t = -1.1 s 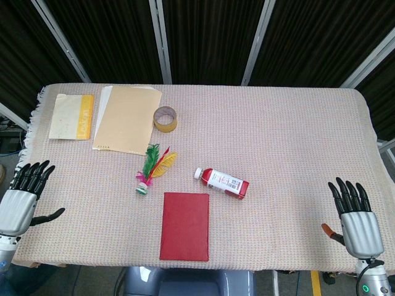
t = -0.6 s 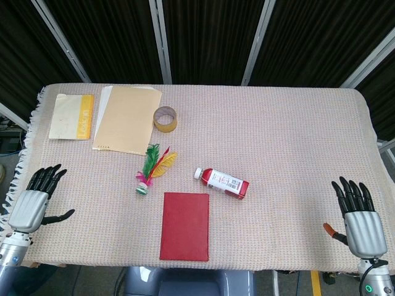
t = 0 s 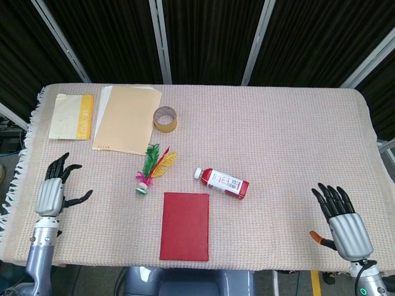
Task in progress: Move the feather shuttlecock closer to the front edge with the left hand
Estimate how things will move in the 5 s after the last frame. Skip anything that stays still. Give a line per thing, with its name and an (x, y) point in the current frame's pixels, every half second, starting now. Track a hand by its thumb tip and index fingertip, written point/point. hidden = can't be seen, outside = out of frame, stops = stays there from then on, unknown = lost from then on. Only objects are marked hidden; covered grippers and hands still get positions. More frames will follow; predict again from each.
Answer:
colorful feather shuttlecock: (153, 168) (153, 168) (153, 168) (153, 168) (156, 169) (163, 173) (160, 179) (150, 194) (139, 213) (133, 225) (129, 226)
left robot hand: (92, 191)/(81, 166) (125, 188)/(117, 173) (140, 184)/(132, 172) (151, 181)/(143, 167) (159, 176)/(149, 163) (169, 176)/(160, 164) (170, 171)/(162, 168) (160, 189)/(154, 184) (152, 209)/(147, 203) (144, 226)/(139, 217) (131, 231)/(123, 204)
right robot hand: (310, 232)/(312, 189) (310, 232)/(312, 190) (309, 235)/(309, 192) (309, 236)/(309, 193) (309, 236)/(308, 192) (308, 236)/(306, 192) (307, 237)/(305, 193) (306, 239)/(303, 196) (307, 240)/(305, 196) stops

